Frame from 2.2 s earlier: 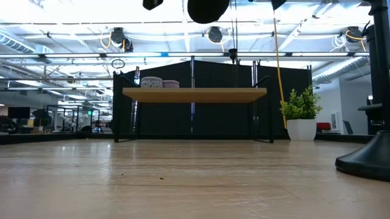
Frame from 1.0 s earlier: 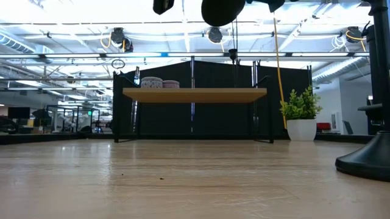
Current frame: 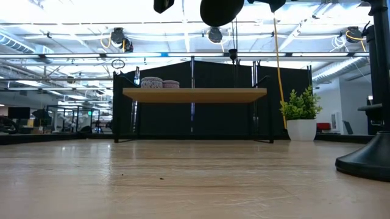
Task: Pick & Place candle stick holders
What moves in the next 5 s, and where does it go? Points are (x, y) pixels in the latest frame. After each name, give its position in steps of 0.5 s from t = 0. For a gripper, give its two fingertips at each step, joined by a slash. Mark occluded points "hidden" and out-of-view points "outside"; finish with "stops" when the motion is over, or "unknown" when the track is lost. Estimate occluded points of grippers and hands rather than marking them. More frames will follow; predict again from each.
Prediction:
black candlestick holder: (222, 6) (221, 5) (220, 4) (220, 3) (219, 2) (218, 2) (215, 3) (209, 5) (208, 5) (207, 6) (205, 4)

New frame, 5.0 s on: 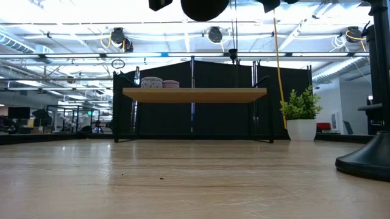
black candlestick holder: (205, 4) (205, 5) (204, 5) (204, 5) (205, 10) (199, 15) (216, 23) (228, 44) (237, 61) (238, 64) (238, 65)
robot's left gripper: outside outside outside outside outside outside (144, 17)/(148, 4) (137, 37)/(144, 26) (137, 38)/(144, 27) (137, 39)/(144, 28) (141, 36)/(149, 24)
robot's right gripper: outside outside outside outside outside outside (207, 2)/(207, 3) (226, 34)/(226, 35) (230, 50)/(230, 51) (232, 54)/(233, 55) (232, 55)/(233, 56)

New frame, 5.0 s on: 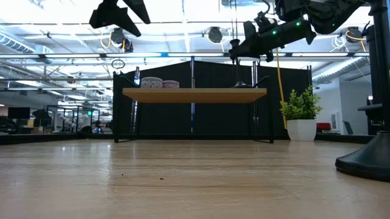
black candlestick holder: (378, 100) (378, 100) (378, 100) (378, 100) (378, 100) (378, 100) (378, 100) (378, 100) (378, 100) (378, 100) (369, 99)
robot's left gripper: (141, 36)/(149, 24) (146, 33)/(153, 20) (148, 30)/(156, 18) (148, 29)/(156, 16) (152, 19)/(159, 5) (164, 44)/(170, 28) (137, 28)/(135, 10) (90, 32)/(82, 15) (83, 35)/(76, 18) (85, 35)/(78, 19) (84, 37)/(78, 21)
robot's right gripper: (232, 55)/(233, 56) (231, 55)/(234, 58) (239, 32)/(244, 38) outside outside outside outside outside outside outside outside

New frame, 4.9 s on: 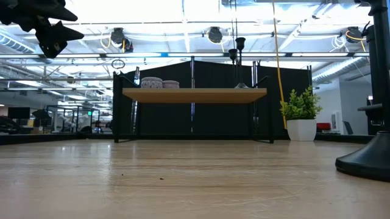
black candlestick holder: (378, 100) (335, 94) (293, 88) (164, 27) (170, 7) (213, 25) (214, 35) (214, 44) (213, 51) (209, 50) (204, 47)
robot's left gripper: (85, 36)/(78, 20) (84, 38)/(78, 22) (83, 41)/(76, 26) (81, 41)/(73, 25) (86, 42)/(80, 27) (102, 45)/(103, 34) (106, 55)/(109, 44) (121, 39)/(124, 26) (170, 19)/(176, 12) (214, 27)/(219, 25) (217, 36)/(222, 35)
robot's right gripper: outside outside outside outside outside (232, 16)/(232, 16) (232, 38)/(232, 38) (226, 41)/(226, 41) (224, 38)/(224, 38) (221, 34)/(221, 34) (219, 30)/(219, 30)

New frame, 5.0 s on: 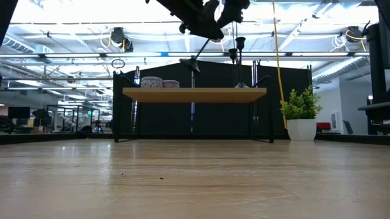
black candlestick holder: (204, 47) (207, 49) (207, 49) (208, 46) (218, 46) (217, 54) (217, 62) (217, 67) stops
robot's left gripper: (217, 36)/(222, 35) (218, 38)/(219, 38) (218, 39)/(218, 39) (215, 37)/(216, 37) (223, 34)/(223, 34) (224, 51)/(224, 51) (224, 59)/(225, 58) (223, 61)/(223, 60) (224, 59)/(224, 58) (226, 62)/(227, 61) (225, 65)/(226, 64)
robot's right gripper: (219, 30)/(219, 30) (220, 30)/(220, 31) (218, 28)/(218, 31) (226, 12)/(227, 15) outside outside outside stops

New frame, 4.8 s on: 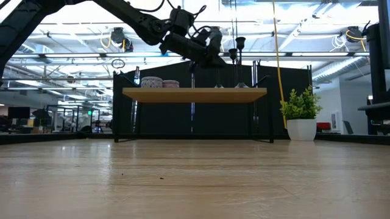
robot's left gripper: (225, 63)/(226, 63) (223, 68)/(227, 65) (207, 59)/(213, 56) (198, 48)/(204, 45) (154, 40)/(159, 36) (128, 19)/(131, 11) (114, 20)/(114, 7) (111, 33)/(108, 19) (112, 38)/(107, 22) (101, 48)/(98, 35) (104, 61)/(103, 48)
robot's right gripper: outside outside outside outside outside/(261, 0) (260, 11)/(261, 13) (269, 6)/(269, 9) (284, 4)/(284, 8) (285, 23)/(286, 27) (300, 13)/(301, 18) (297, 32)/(299, 35)

